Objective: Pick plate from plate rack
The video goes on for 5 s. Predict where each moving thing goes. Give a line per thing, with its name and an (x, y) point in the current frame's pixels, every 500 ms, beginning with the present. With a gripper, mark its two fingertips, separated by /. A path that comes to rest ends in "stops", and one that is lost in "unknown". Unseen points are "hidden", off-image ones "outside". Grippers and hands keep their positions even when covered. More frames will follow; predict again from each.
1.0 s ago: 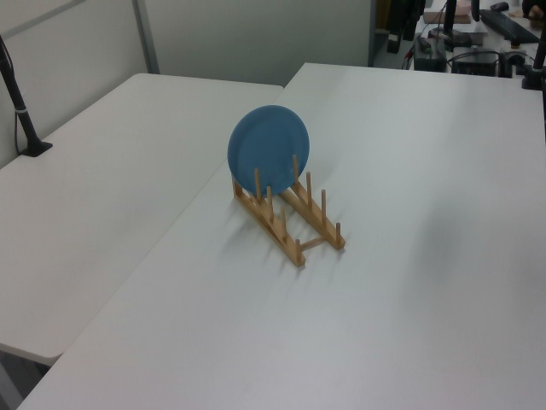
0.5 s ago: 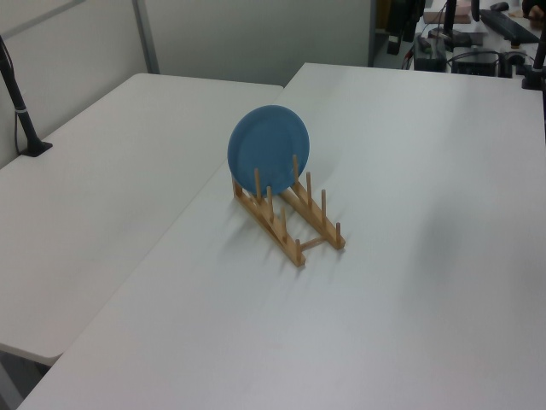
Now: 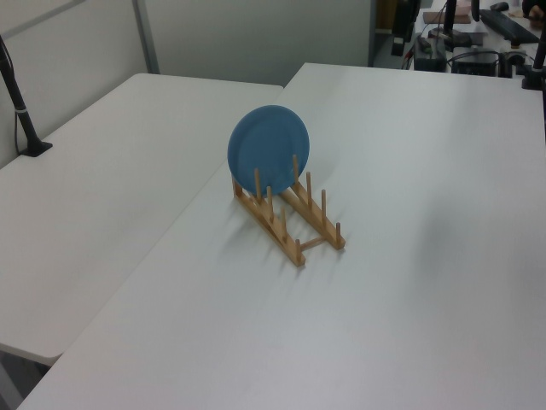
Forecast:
blue plate: (268, 150) (268, 150) (268, 150) (268, 150) (268, 150) (268, 150) (251, 138) (253, 113) (298, 96) (379, 96) (415, 128)
wooden plate rack: (281, 202) (281, 202) (281, 202) (281, 202) (281, 202) (281, 202) (267, 205) (263, 208) stops
gripper: (404, 42)/(396, 55) (373, 38)/(366, 54) (331, 37)/(322, 54) (297, 71)/(283, 89) (289, 94)/(275, 115) (283, 106)/(275, 117) (278, 108)/(276, 111) (278, 81)/(276, 82) (321, 69)/(320, 70) (392, 66)/(392, 67) (420, 105)/(420, 106)

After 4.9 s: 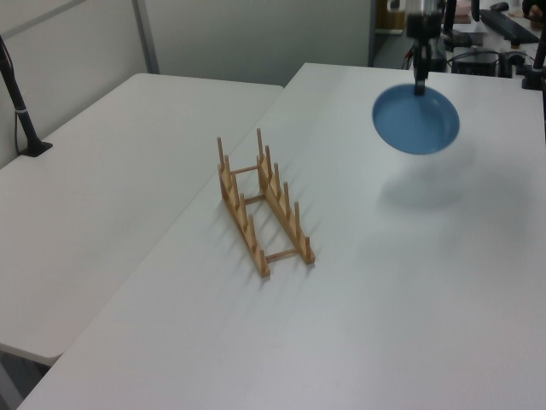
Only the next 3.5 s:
blue plate: (415, 119) (412, 159) (414, 169) stops
gripper: (418, 95)/(418, 95) (417, 132)/(417, 133) (417, 141)/(418, 144) (416, 106)/(413, 114) (428, 49)/(411, 55) (433, 39)/(411, 46) (416, 39)/(401, 51) (412, 47)/(397, 59)

